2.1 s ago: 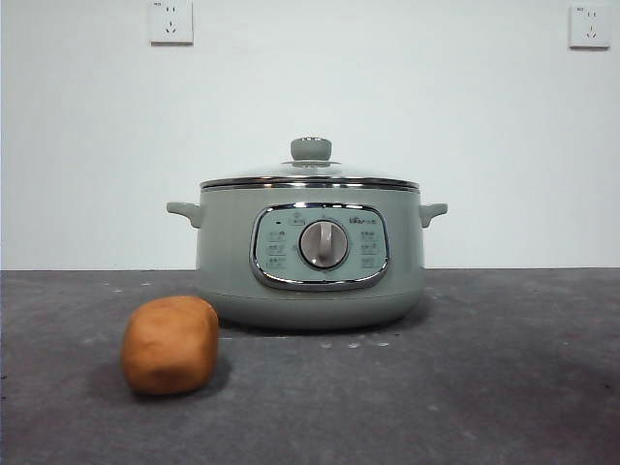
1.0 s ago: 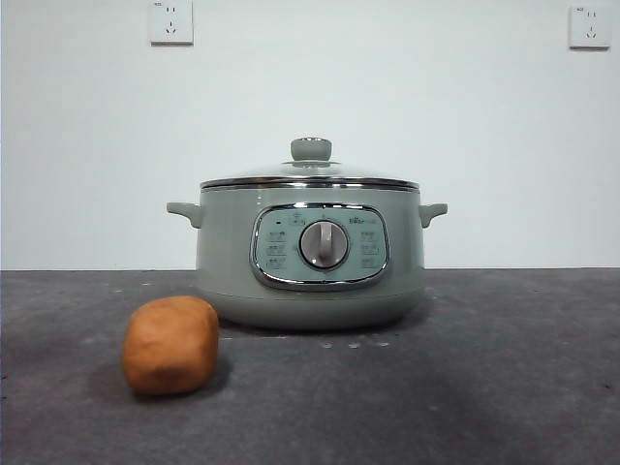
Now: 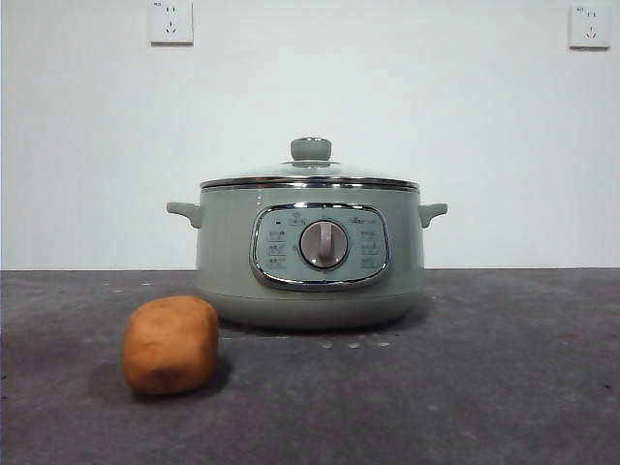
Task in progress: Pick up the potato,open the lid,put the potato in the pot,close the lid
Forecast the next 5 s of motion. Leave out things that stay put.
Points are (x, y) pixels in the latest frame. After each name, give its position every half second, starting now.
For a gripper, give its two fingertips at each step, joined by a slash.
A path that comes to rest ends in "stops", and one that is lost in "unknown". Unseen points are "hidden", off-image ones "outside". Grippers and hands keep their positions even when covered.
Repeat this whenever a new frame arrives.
orange-brown potato: (170, 345) (170, 345) (170, 345) (170, 345) (170, 345) (170, 345) (170, 344) (172, 318) hidden hidden hidden
left gripper: outside outside outside outside outside outside outside outside outside (221, 71)/(275, 40) (281, 148)/(333, 139)
right gripper: outside outside outside (430, 6)/(504, 51) (212, 64)/(323, 152) (103, 224)/(243, 263) (106, 365)/(243, 367) (123, 339)/(218, 335) outside outside outside

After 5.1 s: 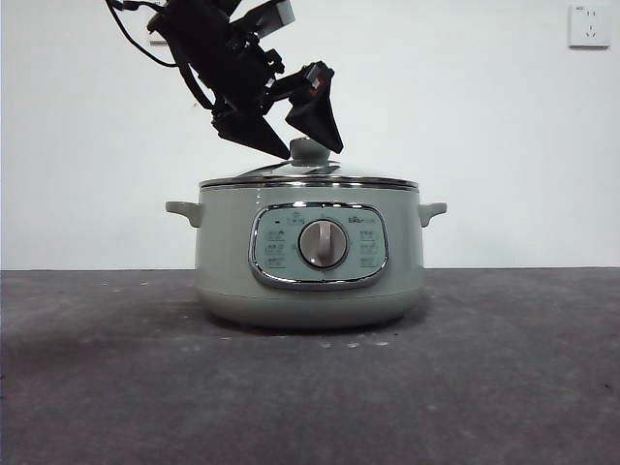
glass pot lid with green knob: (310, 170) (310, 170) (310, 170) (296, 119) (222, 35) (121, 1) hidden hidden hidden hidden hidden
left gripper: (289, 158)/(340, 151) (291, 161)/(335, 158) (298, 161)/(331, 158) (280, 103)/(317, 99) outside outside outside outside outside outside outside
right gripper: outside outside outside outside outside outside outside (280, 202)/(327, 203) (289, 239)/(340, 242) (282, 198)/(341, 209) (272, 119)/(331, 139)

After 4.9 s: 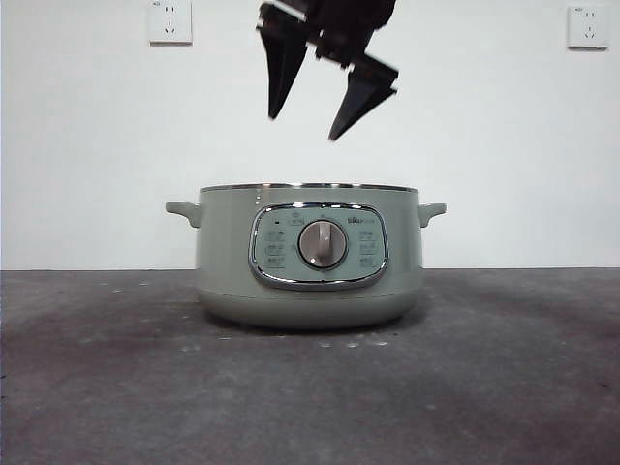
glass pot lid with green knob: hidden (96, 1) (198, 57) (287, 131) (307, 158) (307, 165) (308, 167) stops
left gripper: outside outside outside (275, 112)/(312, 108) (295, 143)/(330, 140) (296, 156)/(330, 153) (297, 158)/(331, 155) (298, 161)/(332, 158) (294, 161)/(333, 157) (292, 153)/(335, 148) (272, 93)/(313, 89)

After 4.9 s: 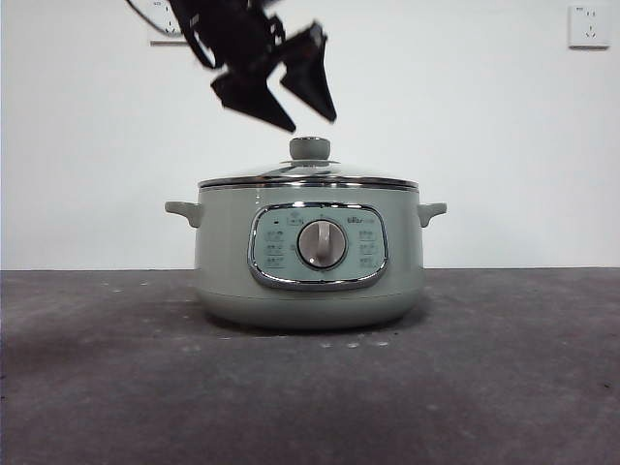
left gripper: (294, 131)/(334, 121) (217, 0)/(262, 11) outside outside outside outside outside outside outside outside outside

